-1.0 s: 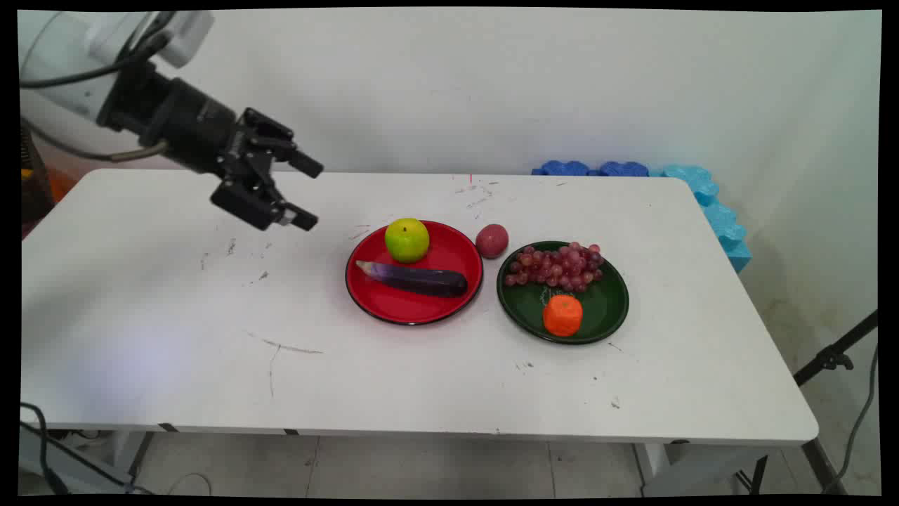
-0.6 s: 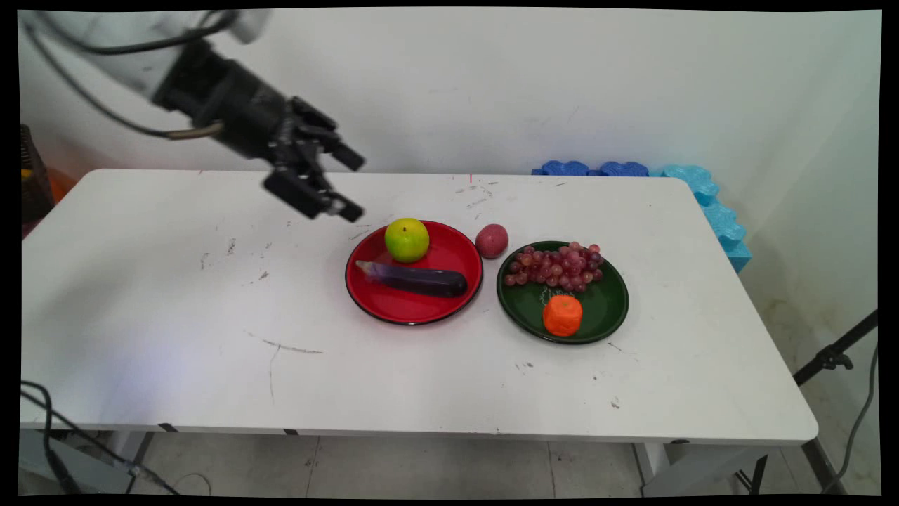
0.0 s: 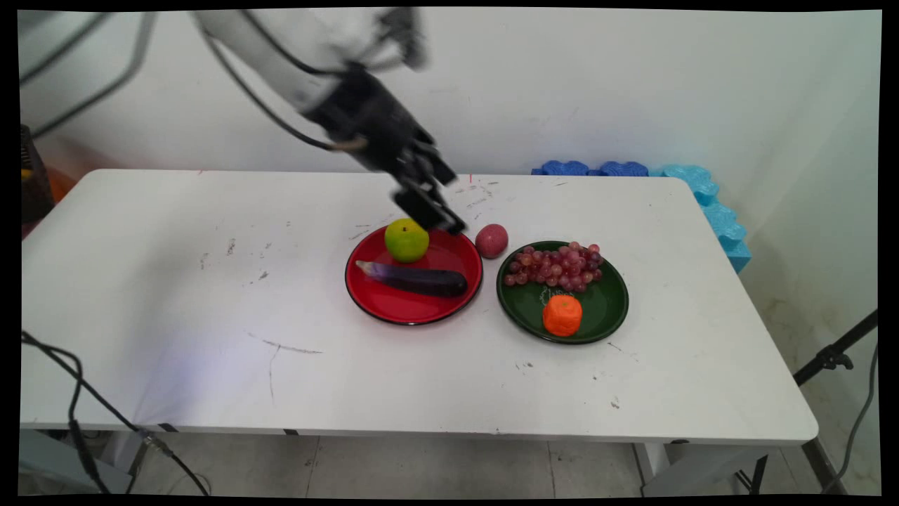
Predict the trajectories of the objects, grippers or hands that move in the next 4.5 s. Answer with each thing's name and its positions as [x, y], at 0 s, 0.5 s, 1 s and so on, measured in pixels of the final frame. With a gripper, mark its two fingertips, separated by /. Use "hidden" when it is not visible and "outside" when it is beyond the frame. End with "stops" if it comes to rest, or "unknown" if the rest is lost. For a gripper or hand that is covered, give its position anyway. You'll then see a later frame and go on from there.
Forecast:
orange fruit: [563, 315] [563, 315] [563, 315] [563, 315] [563, 316] [564, 301] [549, 288] [516, 299] [502, 315] [495, 331]
black two-finger gripper: [454, 179]/[462, 229] [518, 228]/[528, 275] [559, 268]/[567, 315] [569, 285]/[576, 328] [572, 302]/[577, 332] [573, 286]/[579, 314] [555, 273]/[561, 301] [520, 285]/[523, 314] [508, 303]/[510, 332] [501, 321]/[504, 351]

